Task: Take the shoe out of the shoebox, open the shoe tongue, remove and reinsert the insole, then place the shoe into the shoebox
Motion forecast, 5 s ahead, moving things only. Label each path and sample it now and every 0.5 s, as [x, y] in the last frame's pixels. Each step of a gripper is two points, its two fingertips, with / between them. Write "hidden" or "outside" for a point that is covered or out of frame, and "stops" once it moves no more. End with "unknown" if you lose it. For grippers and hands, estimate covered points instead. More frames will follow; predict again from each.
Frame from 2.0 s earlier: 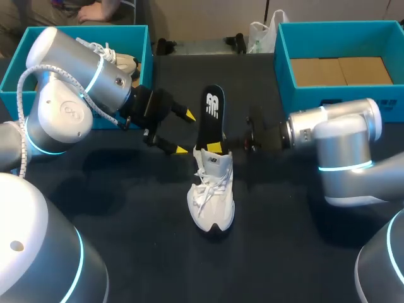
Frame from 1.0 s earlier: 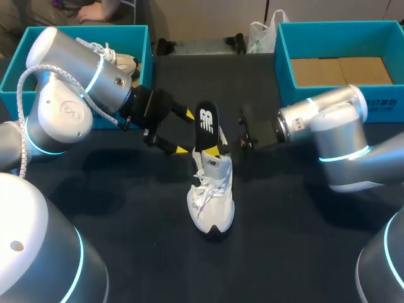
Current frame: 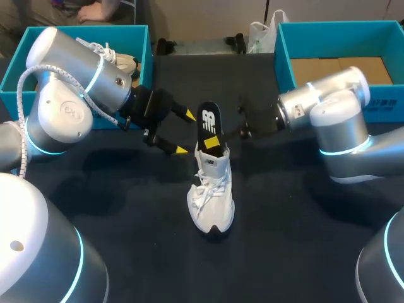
black insole with white logo: [211, 153] [212, 157] [213, 160] [213, 163] [215, 170] [215, 174] [215, 174] [215, 175] stops
robot's right gripper: [206, 146]/[206, 145] [205, 156]/[205, 156] [203, 141]/[204, 140] [204, 143]/[204, 143] [204, 154]/[204, 154] [204, 145]/[206, 144] [206, 140]/[208, 140] [208, 141]/[208, 141] [206, 143]/[207, 143] [205, 149]/[205, 149] [201, 144]/[203, 143]

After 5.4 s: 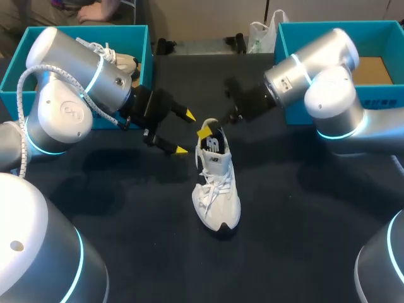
robot's left gripper: [192, 123]/[186, 151] [192, 123]/[186, 151] [192, 123]/[186, 151] [192, 123]/[186, 151] [184, 118]/[177, 146] [167, 109]/[160, 137] [152, 98]/[149, 126] stops
robot's right gripper: [199, 137]/[202, 136] [202, 117]/[205, 115] [208, 106]/[209, 106] [210, 103]/[210, 103] [220, 108]/[220, 108] [225, 120]/[225, 120] [220, 121]/[220, 121] [210, 143]/[210, 143] [217, 154]/[217, 154] [216, 160]/[216, 160] [214, 146]/[214, 146]

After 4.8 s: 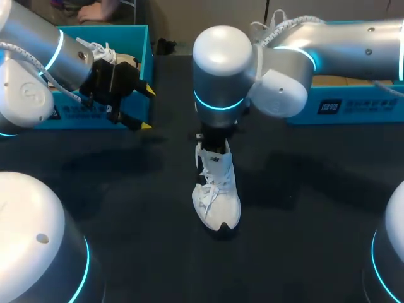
robot's right gripper: [215, 150]/[215, 150] [214, 153]/[214, 153] [214, 148]/[214, 148] [212, 152]/[212, 152] [212, 157]/[212, 157] [208, 163]/[225, 162] [199, 163]/[232, 160] [199, 165]/[232, 163] [196, 169]/[231, 168] [199, 173]/[229, 174] [207, 167]/[227, 167]

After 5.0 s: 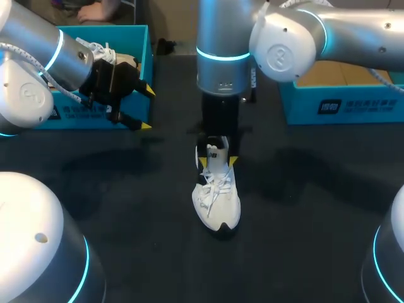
white sneaker: [216, 178] [216, 178] [216, 178] [216, 178] [216, 178] [216, 178] [216, 178] [216, 178] [216, 178] [216, 178] [218, 169]
robot's right gripper: [207, 167]/[227, 167] [212, 160]/[226, 159] [212, 158]/[226, 156] [212, 150]/[224, 148] [217, 143]/[227, 141] [212, 124]/[224, 115] [207, 125]/[215, 106] [209, 134]/[214, 113] [215, 137]/[217, 116] [216, 133]/[217, 121] [217, 131]/[217, 128]

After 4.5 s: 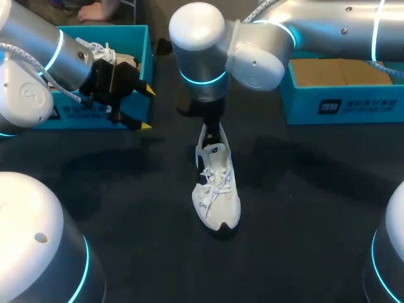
white sneaker: [216, 178] [218, 169] [220, 160] [229, 133] [235, 112] [244, 100] [256, 90] [290, 79] [324, 68] [361, 62] [397, 55]
robot's right gripper: [216, 133]/[217, 121] [217, 131]/[217, 128] [213, 119]/[213, 117] [221, 85]/[221, 82] [227, 58]/[227, 55] [227, 58]/[227, 55] [247, 41]/[248, 39] [298, 24]/[298, 21] [307, 23]/[307, 20] [332, 15]/[332, 13] [382, 10]/[382, 7]

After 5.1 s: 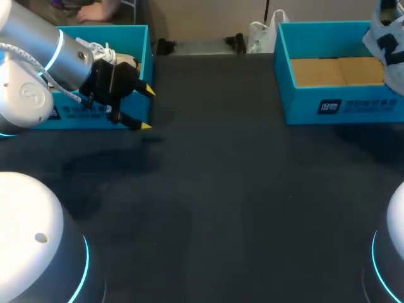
white sneaker: [403, 54] [403, 57] hidden [403, 57] [396, 51] [387, 43] [386, 40] [376, 33] [369, 37] [362, 45] [358, 52]
robot's right gripper: [388, 10]/[388, 7] [392, 12]/[393, 9] outside outside outside outside outside outside outside outside outside

